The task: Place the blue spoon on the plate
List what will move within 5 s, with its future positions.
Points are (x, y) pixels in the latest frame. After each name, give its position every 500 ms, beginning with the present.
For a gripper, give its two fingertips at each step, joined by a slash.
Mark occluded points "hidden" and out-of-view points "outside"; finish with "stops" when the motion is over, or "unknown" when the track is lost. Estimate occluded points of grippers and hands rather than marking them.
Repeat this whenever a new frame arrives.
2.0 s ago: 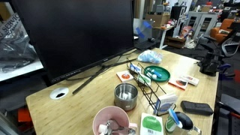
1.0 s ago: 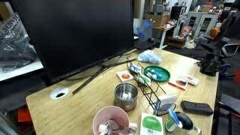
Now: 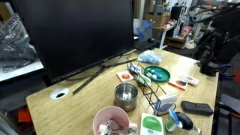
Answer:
gripper: (194, 59)/(204, 70) (182, 82)/(195, 98) (182, 83)/(195, 100) (190, 99)/(205, 119) (181, 104)/(192, 124) (174, 108)/(183, 129) (174, 113)/(183, 133) (174, 117)/(181, 133) (173, 114)/(180, 130) (171, 109)/(179, 128) (170, 108)/(179, 128)

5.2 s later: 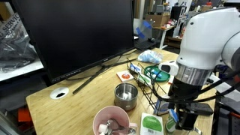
blue-handled spoon: (177, 121) (177, 122) (178, 122) (178, 119) (180, 120) (182, 125) (183, 129) (182, 127) stops
steel pitcher with handle: (180, 125) (180, 125) (180, 126) (179, 124) (181, 126) (184, 128) (186, 131) stops
gripper: (170, 108)/(178, 127) (168, 111)/(172, 120) (168, 112)/(170, 117) (168, 109)/(170, 115) (170, 107)/(172, 112) (174, 115)/(176, 121) (174, 115)/(178, 123) (173, 108)/(182, 127) (176, 103)/(185, 123) (179, 105)/(188, 126) (178, 106)/(188, 127)

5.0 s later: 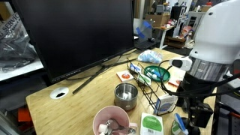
blue-handled spoon: (182, 126) (182, 126) (183, 128) (182, 125) (181, 122) (178, 111) (173, 93) (172, 71) (172, 52) (176, 55) (176, 57)
gripper: (178, 106)/(188, 127) (175, 108)/(184, 128) (173, 111)/(177, 123) (173, 113)/(175, 118) (171, 109)/(173, 114) (169, 101)/(171, 106) (167, 79)/(168, 83) (165, 56)/(165, 59) (172, 40)/(170, 42) (175, 43)/(173, 45) (174, 44)/(173, 46)

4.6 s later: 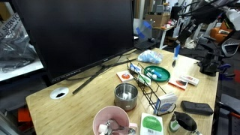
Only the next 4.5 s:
blue-handled spoon: (176, 55) (176, 57) (171, 60) (171, 59) (169, 59) (166, 62) (163, 66) (160, 70) stops
gripper: (175, 43)/(173, 45) (174, 47)/(173, 49) (169, 53)/(167, 55) (167, 51)/(165, 53) (167, 51)/(165, 53) (164, 53)/(162, 55) (158, 60)/(157, 62) (156, 63)/(154, 65) (157, 58)/(152, 63) (158, 55)/(152, 61)

